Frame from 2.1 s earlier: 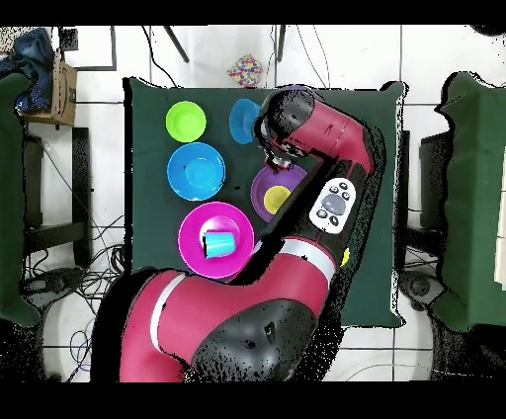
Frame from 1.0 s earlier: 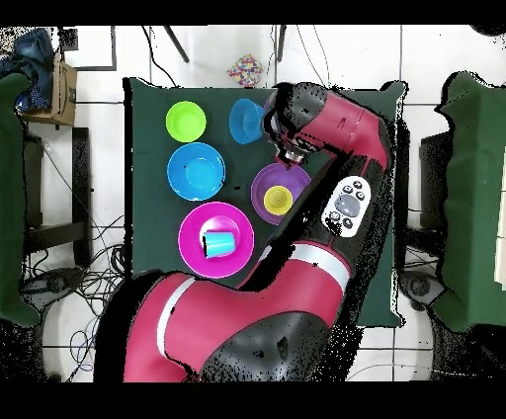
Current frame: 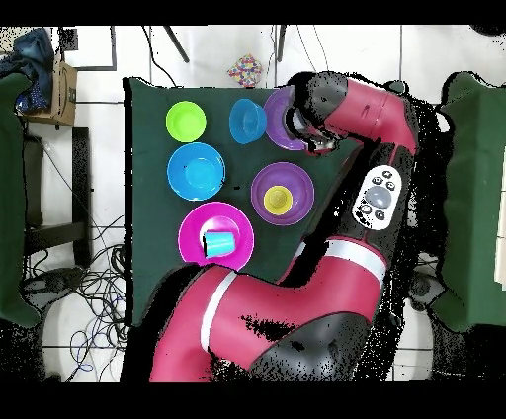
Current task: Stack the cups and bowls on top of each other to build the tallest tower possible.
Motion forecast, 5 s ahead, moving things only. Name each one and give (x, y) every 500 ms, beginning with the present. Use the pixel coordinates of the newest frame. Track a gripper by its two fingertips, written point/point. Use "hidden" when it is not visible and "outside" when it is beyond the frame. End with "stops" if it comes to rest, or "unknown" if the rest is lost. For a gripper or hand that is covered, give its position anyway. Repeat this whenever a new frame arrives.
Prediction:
gripper: (321, 135)/(323, 150) (321, 124)/(325, 140) (315, 113)/(319, 129) (306, 127)/(309, 142) (304, 130)/(306, 145) (307, 130)/(308, 145) (303, 130)/(305, 145) (295, 130)/(297, 145) (298, 138)/(298, 138) (302, 139)/(302, 139) (302, 140)/(302, 140)

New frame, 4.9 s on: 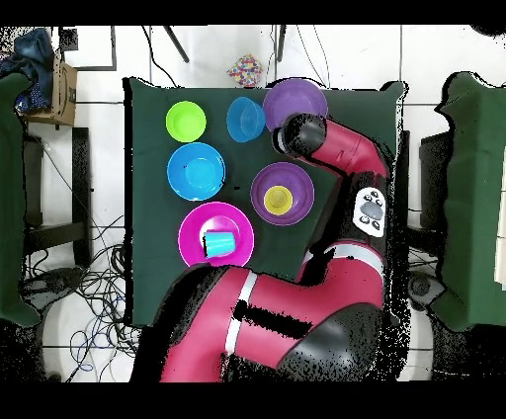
purple bowl: (296, 110) (296, 111) (296, 111) (300, 114) (306, 108) (301, 100) (293, 98) (290, 112) (290, 117) (288, 121) (283, 125)
gripper: (302, 139)/(302, 139) (304, 140)/(304, 140) (305, 137)/(305, 137) (314, 133)/(314, 133) (322, 127)/(322, 127) (318, 120)/(318, 120) (312, 117)/(312, 117) (307, 128)/(307, 128) (305, 143)/(305, 143) (302, 150)/(302, 150) (299, 157)/(299, 157)

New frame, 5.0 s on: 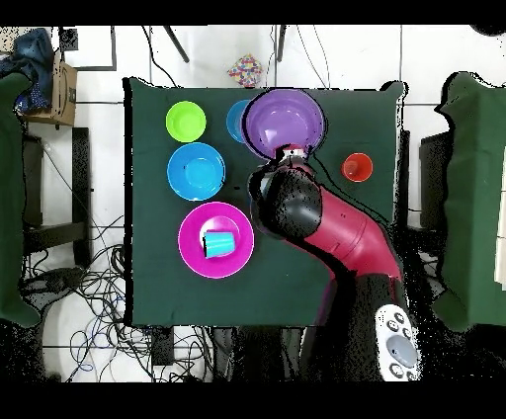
purple bowl: (283, 126) (282, 114) (260, 109) (233, 113) (217, 118) (234, 114) (251, 112) (256, 119) (254, 134) (254, 146) (260, 154)
gripper: (295, 157)/(295, 157) (293, 150)/(293, 150) (268, 145)/(268, 145) (241, 152)/(241, 152) (235, 153)/(235, 153) (253, 151)/(253, 151) (267, 150)/(267, 150) (273, 157)/(273, 157) (271, 170)/(271, 170) (271, 180)/(271, 180) (277, 190)/(277, 190)

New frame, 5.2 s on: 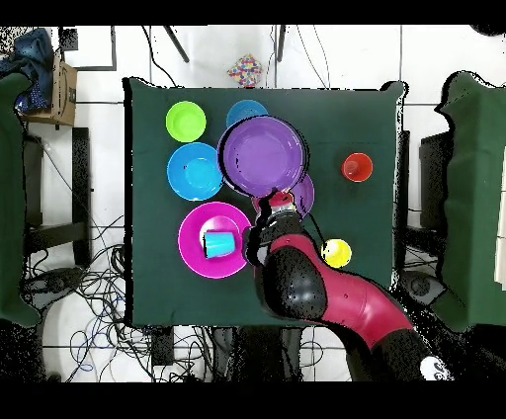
purple bowl: (262, 157) (260, 162) (261, 166) (266, 166) (270, 164) (271, 164) (276, 166) (277, 168) (280, 170) (285, 173) (280, 175)
gripper: (279, 191)/(279, 191) (276, 197)/(276, 197) (277, 201)/(277, 201) (283, 200)/(283, 200) (287, 199)/(287, 199) (287, 198)/(287, 198) (293, 201)/(293, 201) (292, 202)/(292, 202) (296, 204)/(296, 204) (303, 206)/(303, 206) (297, 208)/(297, 208)

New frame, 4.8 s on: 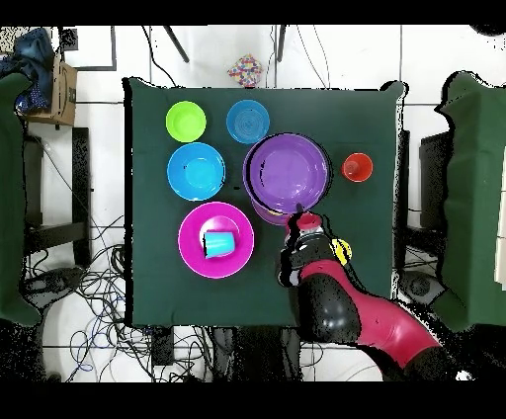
purple bowl: (285, 173) (272, 179) (261, 186) (260, 188) (264, 188) (277, 188) (280, 189) (274, 190) (270, 191) (276, 191) (281, 191)
gripper: (301, 207)/(301, 207) (286, 211)/(286, 211) (275, 217)/(275, 217) (273, 218)/(273, 218) (280, 219)/(280, 219) (292, 220)/(292, 220) (293, 220)/(293, 220) (287, 220)/(287, 220) (284, 220)/(284, 220) (290, 221)/(290, 221) (295, 221)/(295, 221)

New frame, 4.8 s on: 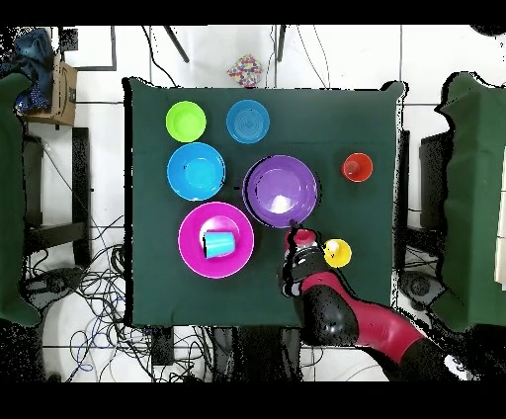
purple bowl: (280, 191) (282, 191) (284, 190) (281, 191) (280, 191) (280, 191) (280, 180) (296, 147) (308, 127) stops
gripper: (293, 221)/(293, 221) (296, 221)/(296, 221) (297, 220)/(297, 220) (294, 221)/(294, 221) (294, 221)/(294, 221) (294, 221)/(294, 221) (296, 216)/(297, 227) (297, 215)/(299, 226) (296, 214)/(298, 225) (291, 203)/(295, 213) (289, 201)/(298, 211)

